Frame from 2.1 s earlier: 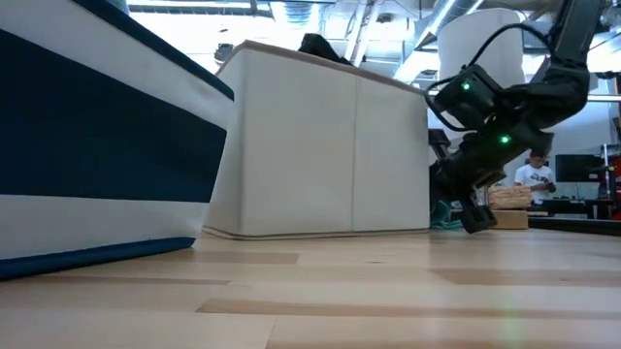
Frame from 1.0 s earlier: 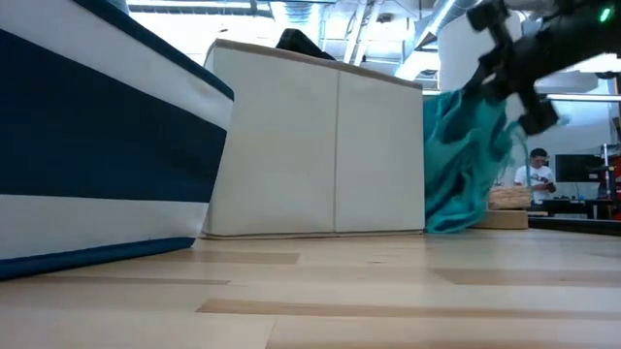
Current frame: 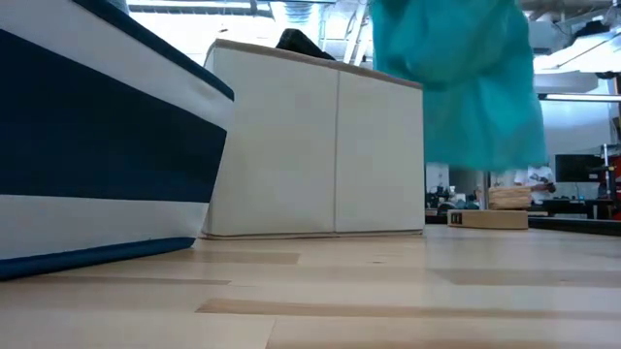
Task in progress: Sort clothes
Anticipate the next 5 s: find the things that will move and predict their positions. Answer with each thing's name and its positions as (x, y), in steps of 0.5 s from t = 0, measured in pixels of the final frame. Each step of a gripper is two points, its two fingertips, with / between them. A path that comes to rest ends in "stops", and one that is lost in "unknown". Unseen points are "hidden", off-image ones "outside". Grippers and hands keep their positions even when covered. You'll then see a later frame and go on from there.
teal garment: (458, 76) (403, 41) (320, 19) (247, 21) (257, 19) (217, 27) (184, 35) (189, 40) (203, 51) (192, 67) (179, 62)
grey garment: (111, 8) (111, 8) (111, 8) (111, 8) (111, 8) (111, 8) (112, 9) (127, 14) (158, 26) (150, 26) (133, 23)

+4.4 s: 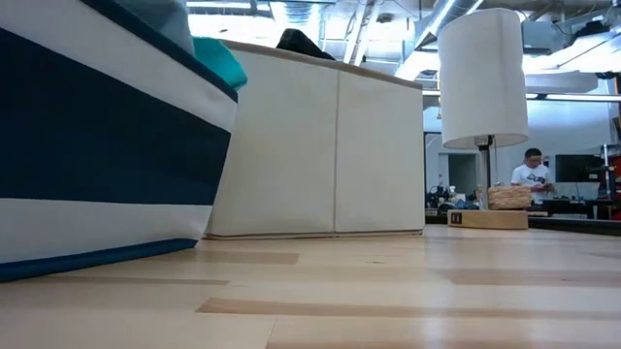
teal garment: (194, 68) (182, 63) (169, 57) (181, 58) (182, 58) (182, 58) (182, 58) (182, 58) (182, 58) hidden hidden
navy and white striped bin: (107, 141) (102, 139) (98, 138) (102, 139) (102, 139) (102, 139) (102, 139) (102, 139) (102, 139) (93, 137) (77, 134)
grey garment: (153, 27) (137, 24) (120, 20) (131, 21) (133, 21) (133, 21) (133, 21) (133, 21) (131, 21) hidden hidden

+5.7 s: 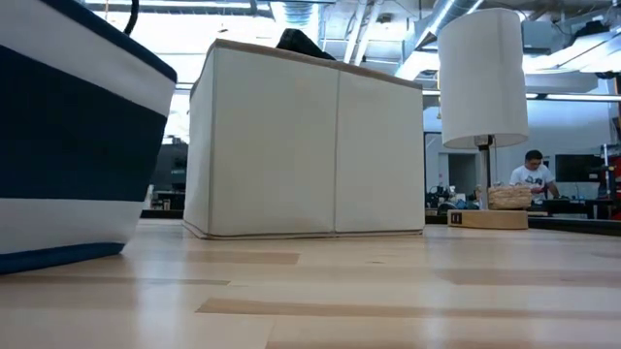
right gripper: outside outside outside outside outside outside (491, 66)/(494, 63) (494, 71)/(497, 68) (497, 76)/(500, 72) stops
left gripper: outside outside outside outside (142, 14)/(139, 10) (159, 28)/(156, 23) outside outside outside outside outside

